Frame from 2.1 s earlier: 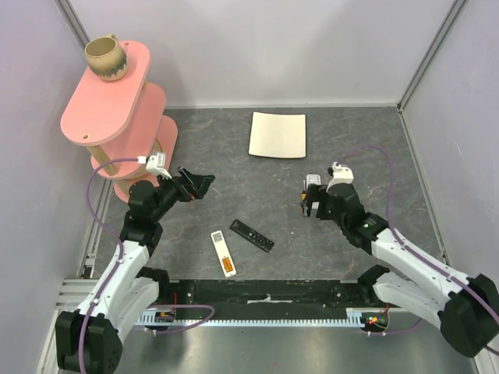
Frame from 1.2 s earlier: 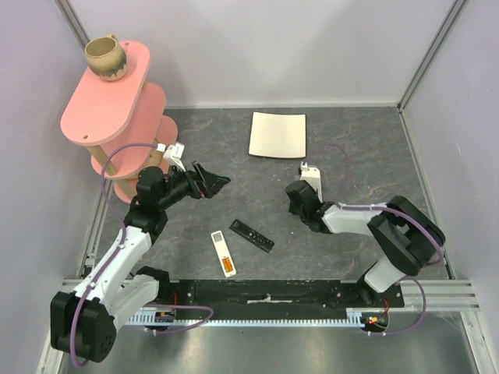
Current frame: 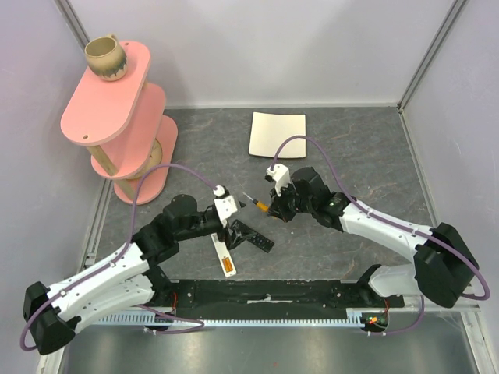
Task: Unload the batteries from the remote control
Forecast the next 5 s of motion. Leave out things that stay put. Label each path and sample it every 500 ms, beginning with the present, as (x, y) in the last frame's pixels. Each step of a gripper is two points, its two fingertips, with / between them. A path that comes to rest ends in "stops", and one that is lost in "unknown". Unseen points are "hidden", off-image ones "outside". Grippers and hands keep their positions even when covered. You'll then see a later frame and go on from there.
orange-handled screwdriver: (258, 204) (263, 214) (269, 223) (261, 219) (255, 208) (254, 206) (259, 200) (265, 200) (262, 196) (256, 200) (260, 210)
robot's left gripper: (246, 205)/(256, 231) (252, 202)/(259, 231) (256, 226)/(257, 228) (260, 219)/(261, 223) (265, 207)/(267, 211) (267, 208)/(269, 212) (251, 199)/(263, 221) (263, 198)/(274, 213) (270, 199)/(271, 200) (263, 206)/(263, 208) (267, 216)/(267, 217)
robot's right gripper: (270, 210)/(270, 210) (263, 225)/(263, 225) (261, 224)/(261, 224) (265, 204)/(281, 186) (263, 203)/(271, 189) (259, 196)/(259, 195) (263, 185)/(263, 184) (267, 192)/(268, 192) (264, 192)/(279, 185) (259, 196)/(266, 181) (255, 199)/(255, 199)

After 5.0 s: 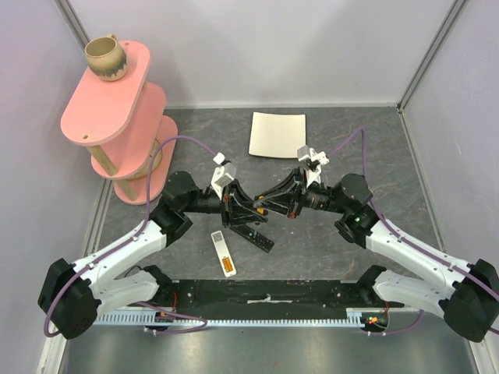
orange-handled screwdriver: (260, 210) (262, 209) (263, 210) (263, 210) (265, 212) (275, 209) (276, 214) (277, 223) (277, 231) stops
robot's left gripper: (267, 215)/(267, 217) (267, 212)/(267, 212) (266, 215)/(266, 215) (266, 217)/(266, 217) (263, 208)/(265, 224) (234, 214)/(248, 221) (231, 221)/(246, 228) (228, 220)/(242, 224) (233, 221)/(245, 224) (235, 220)/(244, 222) (242, 215)/(246, 217)
robot's right gripper: (255, 200)/(255, 199) (261, 193)/(262, 192) (261, 201)/(267, 190) (259, 205)/(260, 201) (262, 201)/(263, 201) (276, 195)/(276, 195) (278, 205)/(278, 205) (279, 210)/(279, 210) (277, 218)/(277, 218) (272, 217)/(272, 217) (272, 217)/(272, 217)

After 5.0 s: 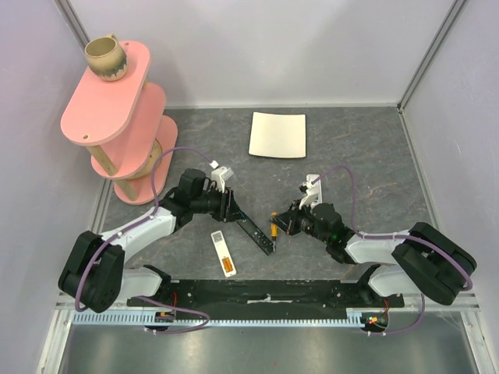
orange-handled screwdriver: (274, 231) (275, 229) (277, 227) (274, 232) (267, 241) (265, 234) (257, 233) (256, 232) (262, 224) (260, 221) (261, 213)
black remote control: (256, 235) (260, 239) (250, 249) (247, 251) (247, 251) (247, 251) (247, 251) (251, 249) (260, 239) (268, 236) (268, 236)
small dark battery: hidden hidden hidden hidden hidden hidden hidden hidden hidden (349, 254) (370, 260)
robot's left gripper: (242, 215)/(246, 217) (246, 221)/(248, 222) (249, 223)/(249, 223) (237, 221)/(246, 224) (230, 224)/(242, 227) (242, 238)/(242, 238) (243, 260)/(243, 260) (247, 255)/(247, 255) (260, 244)/(260, 244) (250, 231)/(260, 234) (242, 226)/(254, 232)
robot's right gripper: (272, 217)/(272, 217) (273, 213)/(273, 213) (275, 212)/(275, 211) (273, 219)/(273, 219) (257, 241)/(257, 241) (263, 215)/(263, 215) (254, 218)/(254, 218) (250, 219)/(250, 219) (261, 209)/(261, 209) (259, 205)/(259, 205) (260, 197)/(261, 197)

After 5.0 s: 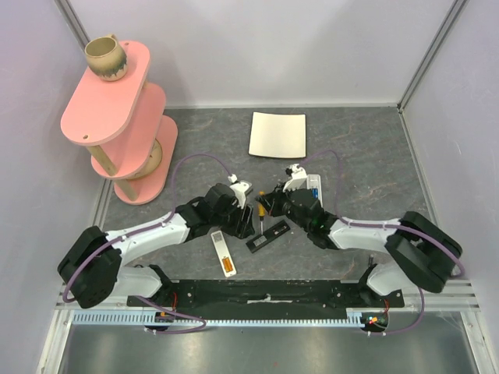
orange-handled screwdriver: (261, 213) (278, 207) (290, 208) (290, 206) (286, 201) (280, 195) (280, 197) (280, 198) (282, 199) (275, 200) (275, 198)
robot's left gripper: (242, 226)/(254, 232) (248, 230)/(260, 240) (254, 232)/(265, 243) (257, 232)/(265, 239) stops
robot's right gripper: (261, 196)/(261, 196) (287, 196)/(287, 196) (292, 193)/(293, 193) (293, 190)/(293, 190) (289, 185)/(290, 185) (283, 178)/(284, 178) (283, 182)/(284, 182) (283, 183)/(283, 183) (285, 184)/(285, 184) (276, 191)/(276, 191) (277, 183)/(277, 183)

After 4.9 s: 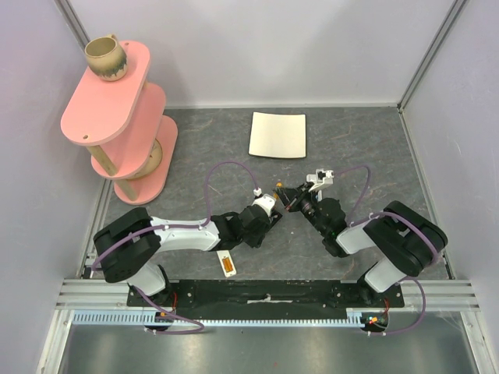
orange-handled screwdriver: (274, 200) (277, 193) (279, 195) (278, 197) (274, 199) (281, 192) (295, 191) (299, 197) (298, 200) (292, 203) (284, 203)
black remote control: (266, 227) (266, 227) (266, 227) (266, 227) (266, 227) (264, 222) (246, 200) (225, 193) (220, 193) (220, 193) hidden
robot's left gripper: (254, 231)/(263, 236) (254, 231)/(263, 236) (254, 231)/(263, 236) (254, 231)/(263, 236) (254, 231)/(263, 236) (254, 229)/(263, 234) (241, 202)/(250, 205) (212, 196)/(222, 197) (209, 199)/(227, 201) (236, 190)/(251, 198) (276, 210)/(283, 220)
robot's right gripper: (276, 187)/(277, 187) (281, 177)/(281, 177) (284, 182)/(284, 182) (280, 184)/(281, 184) (273, 188)/(273, 188) (277, 180)/(277, 180) (304, 171)/(304, 171) (304, 181)/(304, 181) (302, 184)/(303, 184) (294, 188)/(294, 188) (285, 186)/(286, 186)

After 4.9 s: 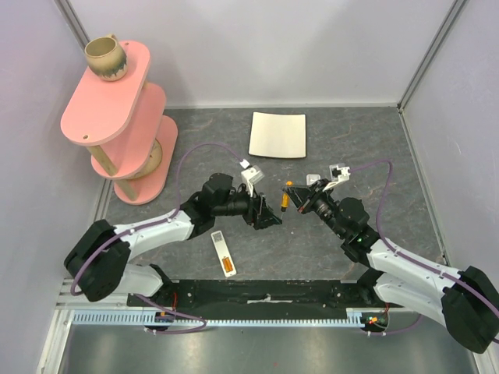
orange-handled screwdriver: (284, 203) (283, 202) (282, 202) (280, 202) (278, 203) (288, 203) (289, 203) (289, 202) (290, 201) (298, 203) (304, 204)
white remote with orange batteries: (223, 253) (223, 253) (223, 253) (223, 253) (223, 253) (223, 253) (223, 253) (224, 253) (240, 243) (265, 230) (277, 227)
robot's left gripper: (273, 210)/(281, 220) (285, 211)/(285, 211) (278, 211)/(278, 211) (275, 212)/(275, 212) (263, 204)/(274, 215) (219, 221)/(237, 225) (210, 241)/(229, 245) (216, 244)/(232, 246) (231, 238)/(238, 240) (282, 214)/(287, 219) (273, 216)/(286, 231)
robot's right gripper: (286, 186)/(286, 186) (285, 185)/(285, 185) (272, 185)/(282, 180) (276, 187)/(277, 186) (281, 188)/(281, 187) (292, 188)/(293, 188) (292, 188)/(292, 188) (292, 188)/(292, 188) (293, 186)/(293, 186) (304, 187)/(304, 187) (309, 188)/(310, 188)

